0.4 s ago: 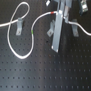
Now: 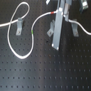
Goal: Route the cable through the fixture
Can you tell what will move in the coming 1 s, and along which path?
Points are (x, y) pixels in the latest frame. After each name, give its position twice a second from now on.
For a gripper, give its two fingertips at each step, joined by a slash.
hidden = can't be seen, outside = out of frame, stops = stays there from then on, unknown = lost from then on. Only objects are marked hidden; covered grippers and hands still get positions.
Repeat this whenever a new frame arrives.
robot gripper: (67, 21)/(68, 19) (68, 19)/(68, 17) (66, 25)/(66, 23)

